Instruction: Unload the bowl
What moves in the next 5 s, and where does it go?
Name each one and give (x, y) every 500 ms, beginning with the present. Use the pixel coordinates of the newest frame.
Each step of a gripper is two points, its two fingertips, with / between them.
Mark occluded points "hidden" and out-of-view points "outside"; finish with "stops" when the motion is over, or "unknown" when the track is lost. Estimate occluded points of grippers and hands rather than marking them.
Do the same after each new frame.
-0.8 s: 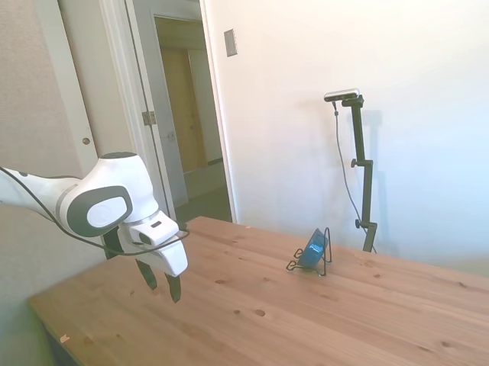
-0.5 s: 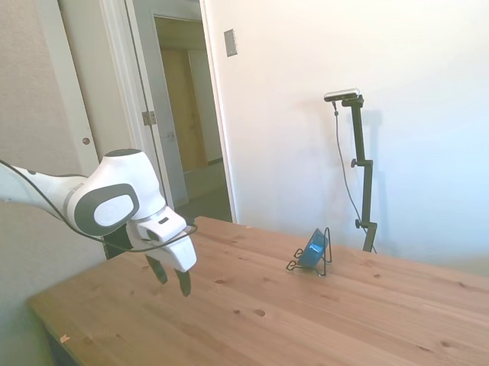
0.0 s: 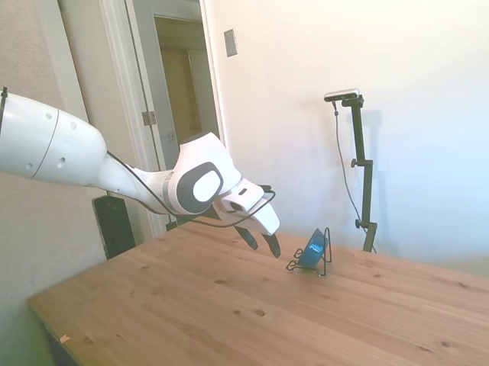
blue bowl: (313, 250) (313, 250) (313, 250) (313, 250) (313, 250) (312, 248) (306, 243) (282, 242) (241, 252) (236, 269) (248, 278)
gripper: (278, 254)/(257, 247) (313, 242)/(296, 237) (323, 245)/(309, 241) (323, 247)/(309, 244) (319, 245)/(309, 244) (318, 246)/(314, 245) (317, 245)/(317, 245) (294, 232)/(294, 232) (253, 254)/(253, 254) (254, 276)/(254, 276) (265, 284)/(265, 284)

